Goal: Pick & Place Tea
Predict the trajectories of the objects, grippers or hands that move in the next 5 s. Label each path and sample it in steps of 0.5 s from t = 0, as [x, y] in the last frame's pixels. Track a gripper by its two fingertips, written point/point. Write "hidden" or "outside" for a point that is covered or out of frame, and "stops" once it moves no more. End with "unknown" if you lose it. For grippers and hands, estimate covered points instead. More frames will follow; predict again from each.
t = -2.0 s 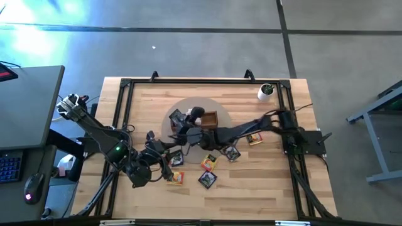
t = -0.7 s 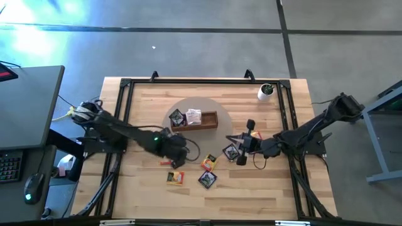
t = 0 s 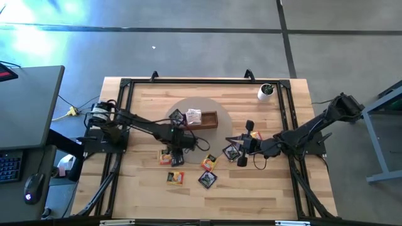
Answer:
robot's left gripper: [179, 148]/[180, 152] [181, 151]/[181, 156] [180, 152]/[180, 154] [181, 145]/[182, 153] [177, 148]/[178, 158] [178, 155]/[178, 156] [179, 153]/[180, 153] [179, 147]/[180, 155] [178, 148]/[178, 155] [176, 148]/[178, 154] [171, 152]/[175, 161]

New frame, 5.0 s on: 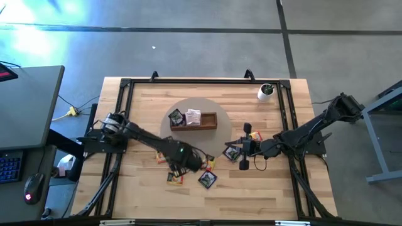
dark tea packet: hidden hidden [173, 160] [173, 159] [170, 140] [160, 131] hidden hidden hidden hidden hidden
yellow and orange tea packet: [163, 155] [162, 155] [161, 154] [161, 154] [158, 144] [158, 144] hidden hidden hidden hidden [158, 143]
robot's left gripper: [171, 152]/[175, 161] [169, 152]/[174, 160] [170, 157]/[172, 160] [173, 156]/[173, 156] [178, 151]/[178, 151] [160, 137]/[162, 144] [170, 142]/[174, 149] [164, 143]/[168, 149] [171, 151]/[172, 152] [175, 151]/[176, 151] [185, 123]/[185, 123]

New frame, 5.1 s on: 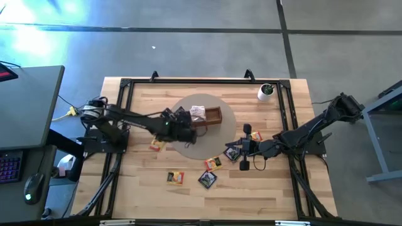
dark tea packet: [232, 153] [232, 153] [232, 153] [232, 153] [232, 153] [232, 153] [232, 153] [232, 153] [235, 165] stops
robot's left gripper: [185, 118]/[185, 118] [184, 114]/[184, 114] [183, 113]/[183, 113] [183, 114]/[188, 118] [181, 115]/[186, 121] [172, 127]/[178, 132] [169, 128]/[175, 133] [169, 129]/[175, 134] [179, 134]/[184, 139] [184, 136]/[189, 142] [184, 137]/[188, 143]
robot's right gripper: [226, 145]/[226, 145] [226, 145]/[226, 145] [226, 145]/[226, 145] [226, 145]/[226, 145] [227, 147]/[227, 145] [231, 156]/[232, 150] [235, 157]/[236, 152] [238, 156]/[238, 155] [241, 166]/[241, 166] [239, 172]/[238, 170] [238, 168]/[240, 162]

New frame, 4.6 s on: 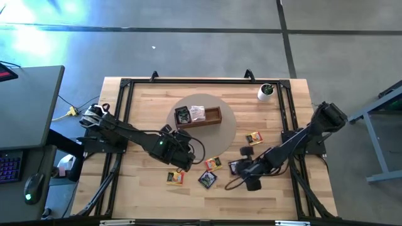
robot's left gripper: [184, 136]/[189, 142] [184, 137]/[188, 143] [184, 136]/[188, 143] [184, 136]/[188, 143] [184, 136]/[188, 143] [184, 136]/[188, 143] [194, 144]/[198, 151] [225, 163]/[227, 171] [224, 159]/[226, 166] stops
robot's right gripper: [240, 171]/[240, 168] [238, 167]/[240, 162] [242, 168]/[246, 163] [243, 170]/[247, 165] [244, 171]/[248, 168] [244, 171]/[248, 169] [241, 172]/[245, 170] [241, 172]/[245, 170] [239, 171]/[243, 168] [235, 168]/[238, 165] [236, 170]/[239, 167]

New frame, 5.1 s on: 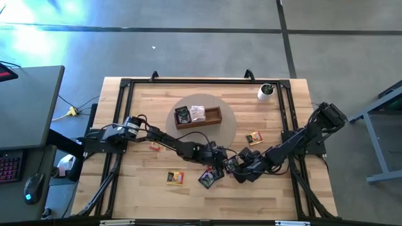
dark tea packet: [231, 164] [231, 165] [231, 166] hidden hidden hidden hidden [182, 117] stops
robot's left gripper: [224, 160]/[226, 167] [224, 160]/[226, 167] [223, 161]/[225, 168] [208, 152]/[211, 160] [197, 150]/[200, 159] [194, 151]/[198, 160] [195, 151]/[198, 160] [194, 151]/[198, 160] [194, 155]/[198, 164] [199, 171]/[201, 180] [206, 179]/[210, 186]
robot's right gripper: [237, 170]/[241, 167] [238, 168]/[240, 166] [237, 168]/[237, 168] [225, 156]/[225, 156] [201, 122]/[201, 122] [191, 119]/[191, 119] [190, 118]/[190, 117] [194, 120]/[193, 115] [215, 153]/[215, 146] [219, 185]/[219, 178] [221, 178]/[221, 172]

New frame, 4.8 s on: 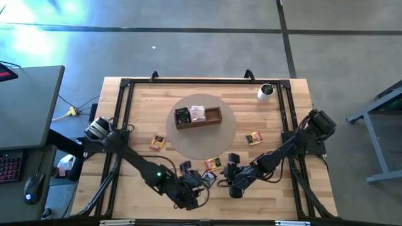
robot's left gripper: [204, 180]/[205, 189] [202, 183]/[208, 187] [202, 184]/[208, 188] [200, 186]/[206, 189] [200, 185]/[206, 187] [200, 184]/[207, 187] [200, 182]/[206, 184] [204, 180]/[210, 183] [208, 180]/[213, 184] [208, 181]/[213, 184] [210, 181]/[210, 181]
robot's right gripper: [220, 180]/[220, 174] [220, 176]/[220, 170] [219, 174]/[219, 168] [217, 175]/[217, 169] [218, 177]/[218, 172] [216, 179]/[216, 173] [217, 187]/[217, 181] [218, 193]/[217, 187] [220, 196]/[219, 190] [221, 192]/[221, 187] [221, 190]/[221, 184]

